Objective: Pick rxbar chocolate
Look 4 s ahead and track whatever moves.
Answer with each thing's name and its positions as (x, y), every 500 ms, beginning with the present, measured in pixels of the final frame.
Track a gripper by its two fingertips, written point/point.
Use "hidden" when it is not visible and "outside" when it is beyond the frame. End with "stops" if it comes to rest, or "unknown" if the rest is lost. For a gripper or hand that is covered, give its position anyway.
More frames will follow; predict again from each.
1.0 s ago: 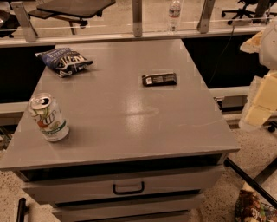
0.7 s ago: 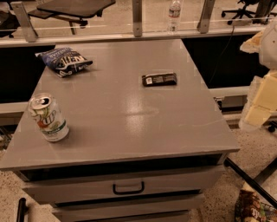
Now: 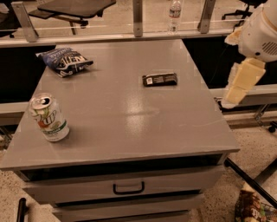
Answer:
robot gripper: (227, 105)/(226, 41) (204, 87)/(204, 36) (186, 82)/(187, 40) (175, 83)/(175, 45) (165, 87)/(164, 50) (157, 89)/(155, 56) (153, 90)/(151, 60) (150, 85)/(148, 69) (149, 81)/(148, 71)

